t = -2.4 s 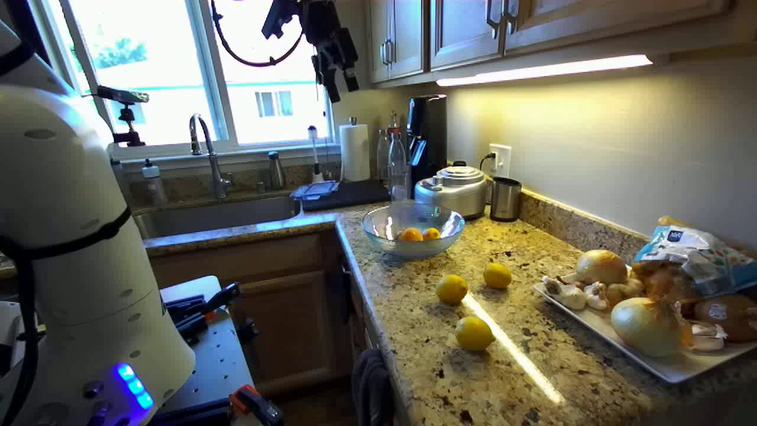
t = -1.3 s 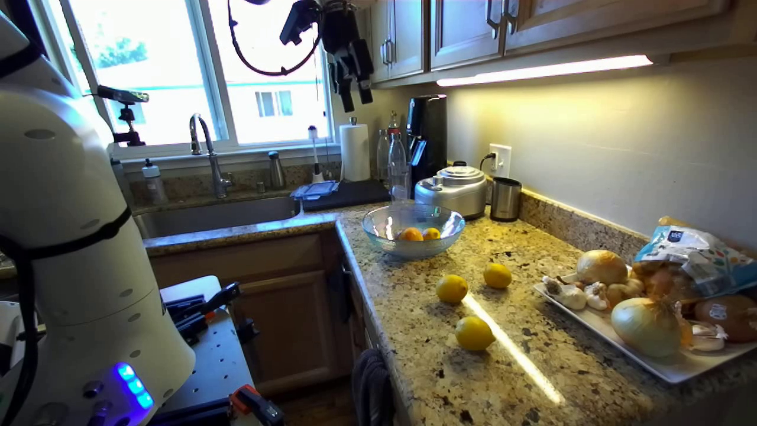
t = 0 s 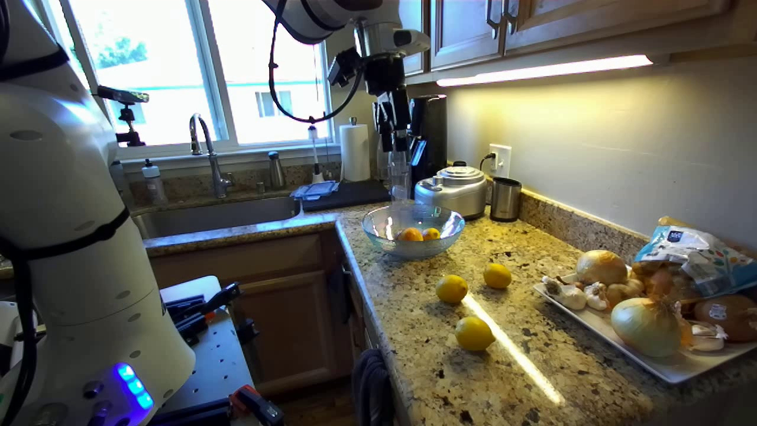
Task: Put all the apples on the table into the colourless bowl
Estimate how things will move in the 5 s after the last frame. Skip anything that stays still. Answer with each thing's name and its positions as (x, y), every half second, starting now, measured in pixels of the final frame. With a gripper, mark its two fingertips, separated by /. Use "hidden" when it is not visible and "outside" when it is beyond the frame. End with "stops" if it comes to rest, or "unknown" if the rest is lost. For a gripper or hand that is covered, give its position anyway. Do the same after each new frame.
gripper: (404, 150)/(390, 151) (434, 164)/(413, 161) (476, 198)/(454, 189) (486, 209)/(466, 200) (478, 222)/(459, 210) (486, 243)/(469, 226) (490, 282)/(479, 259) (486, 303)/(478, 278) (484, 305)/(477, 280) (480, 332)/(479, 303) (487, 351)/(487, 319)

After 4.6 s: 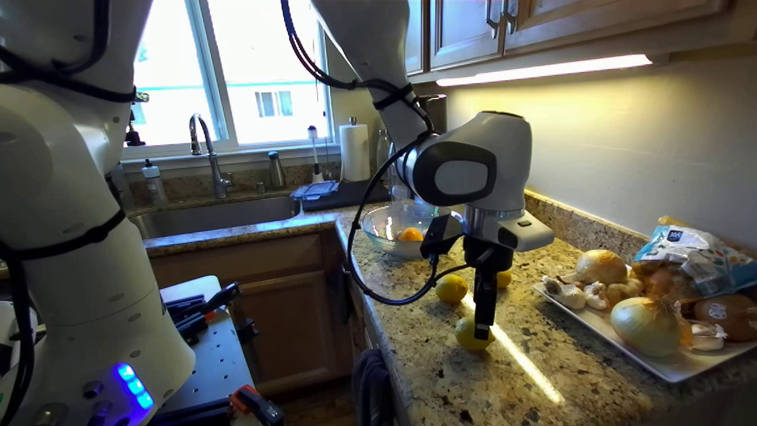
yellow lemon: (474, 334) (474, 334) (474, 334) (474, 334) (474, 334) (474, 333) (475, 329) (477, 321) (468, 269) (421, 233) (390, 217)
gripper: (482, 337)/(481, 307) (486, 354)/(487, 321) (481, 360)/(481, 327) (478, 360)/(478, 327) (470, 361)/(470, 328) (471, 355)/(469, 331) (474, 352)/(471, 331) (479, 342)/(475, 322) (476, 286)/(469, 270) (428, 244)/(419, 232) (394, 227)/(384, 218)

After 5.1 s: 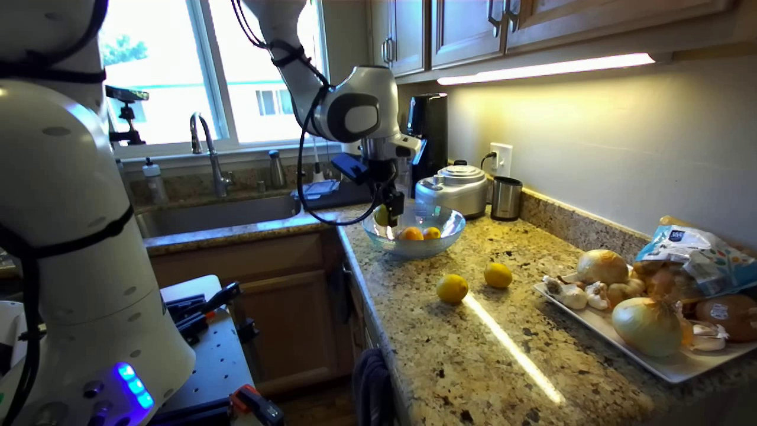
yellow lemon: (386, 215) (385, 214) (389, 212) (412, 228) stops
gripper: (392, 225)/(382, 217) (390, 222)/(378, 216) (395, 220)/(382, 214) (422, 217)/(401, 209) (456, 208)/(433, 203) (467, 207)/(446, 203) (481, 218)/(461, 213) (483, 227)/(464, 220) (479, 236)/(460, 226) (471, 262)/(457, 248) (460, 277)/(452, 258)

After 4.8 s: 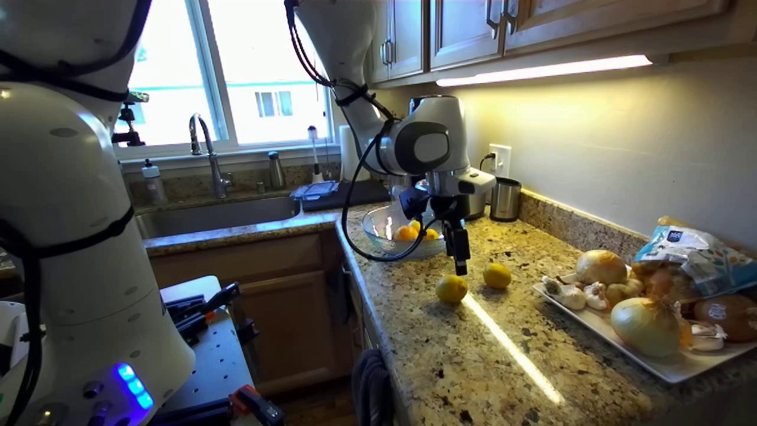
yellow lemon: (452, 289) (452, 289) (452, 289) (452, 289) (452, 289) (456, 271) (457, 230) (439, 207) (427, 209) (424, 224) (423, 234)
gripper: (462, 273)/(452, 256) (460, 284)/(454, 265) (458, 298)/(454, 278) (456, 302)/(454, 287) (456, 302)/(455, 288) (461, 283)/(459, 270) (467, 239)/(460, 228) (449, 209)/(439, 201) (433, 212)/(422, 205) (436, 231)/(424, 224) (435, 235)/(421, 228)

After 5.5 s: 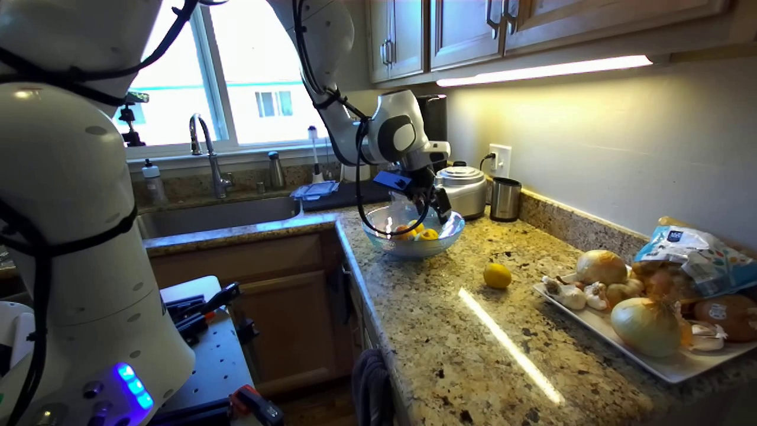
yellow lemon: (497, 276) (497, 276) (497, 276) (497, 276) (497, 276) (497, 276) (497, 276) (498, 276) (493, 255) (487, 230) (463, 201)
gripper: (443, 221)/(423, 213) (469, 204)/(449, 195) (485, 219)/(469, 208) (487, 245)/(478, 232) (497, 263)/(490, 248) (500, 279)/(494, 263) (500, 286)/(495, 269) (502, 286)/(499, 275) (503, 279)/(501, 269) (499, 245)/(495, 234) (470, 206)/(463, 197)

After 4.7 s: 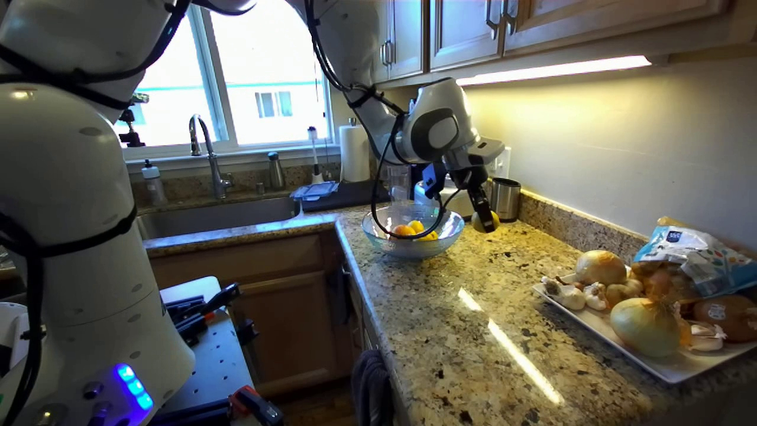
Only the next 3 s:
yellow lemon: (485, 221) (452, 193) (421, 198) (420, 221) stops
gripper: (491, 230)/(486, 220) (458, 198)/(450, 190) (429, 203)/(419, 197) (427, 227)/(416, 221) (435, 221)/(418, 214) (436, 201)/(415, 195) (431, 188)/(409, 183)

